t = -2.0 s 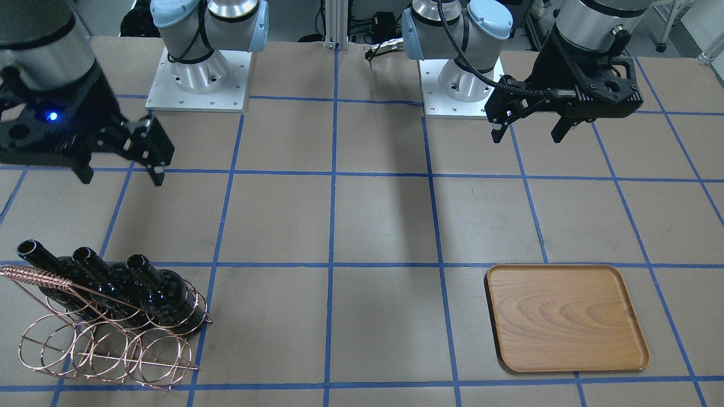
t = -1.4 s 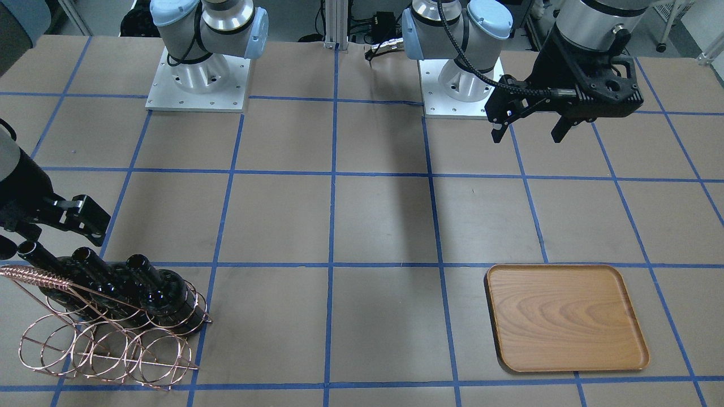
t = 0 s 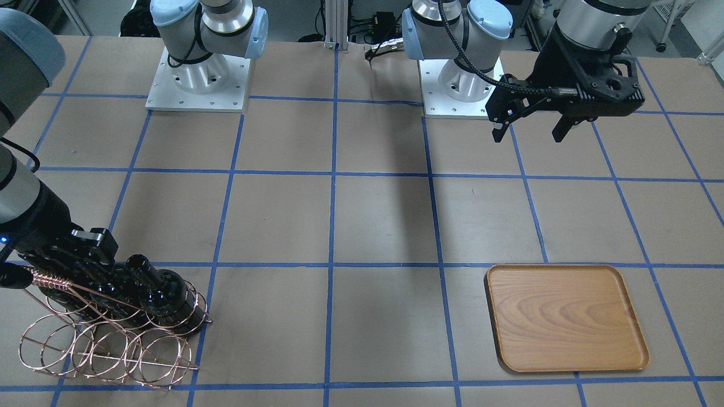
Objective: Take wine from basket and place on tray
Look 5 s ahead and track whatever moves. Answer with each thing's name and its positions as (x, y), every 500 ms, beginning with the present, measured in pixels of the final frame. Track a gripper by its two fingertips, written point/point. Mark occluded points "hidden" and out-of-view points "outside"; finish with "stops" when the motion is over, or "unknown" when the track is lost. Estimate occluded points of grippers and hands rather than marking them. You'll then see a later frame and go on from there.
dark wine bottle: (110, 287) (110, 287) (102, 271) (144, 230) (203, 182) (270, 174) (344, 205) (361, 212) (366, 214) stops
robot's left gripper: (553, 139)/(498, 139) (553, 139)/(498, 139) (553, 139)/(498, 139) (553, 139)/(498, 139) (556, 139)/(502, 139) (559, 137)/(504, 138) (570, 138)/(517, 140) (575, 139)/(522, 141) (574, 139)/(521, 141) (552, 143)/(498, 144) (469, 172)/(416, 172)
robot's right gripper: (113, 266)/(76, 262) (108, 265)/(88, 263) (94, 249)/(72, 247) (60, 150)/(35, 147) (155, 97)/(131, 94) (307, 149)/(287, 147) (363, 172)/(346, 170) (376, 180)/(360, 177) (388, 178)/(360, 172) (335, 161)/(281, 158) (169, 129)/(102, 129)

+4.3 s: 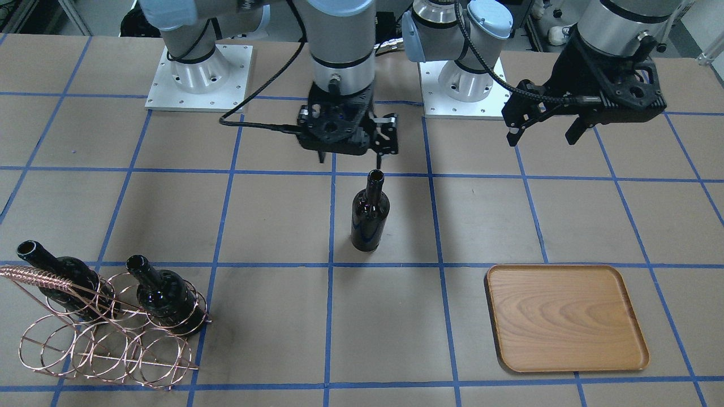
dark wine bottle: (370, 216) (370, 216) (370, 216) (377, 219) (412, 233) (448, 247) (532, 273) (568, 286) (588, 293) stops
robot's left gripper: (565, 141)/(512, 142) (501, 162)/(448, 164) (416, 181)/(366, 179) (397, 183)/(354, 180) (387, 184)/(370, 183) (466, 210)/(447, 208) (588, 239)/(568, 237) (626, 253)/(608, 252) (626, 258)/(608, 258) (635, 261)/(609, 261) (659, 228)/(605, 227)
robot's right gripper: (375, 165)/(325, 159) (204, 144)/(141, 144) (161, 117)/(92, 117) (185, 132)/(119, 136) (192, 138)/(129, 139) stops

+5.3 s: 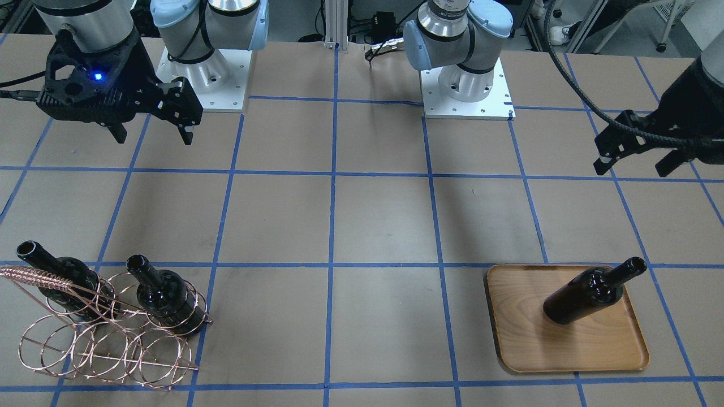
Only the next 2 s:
robot's left gripper: (656, 175)/(599, 173) (609, 139)/(550, 136) (571, 130)/(511, 125) (547, 126)/(491, 124) (537, 131)/(482, 129)

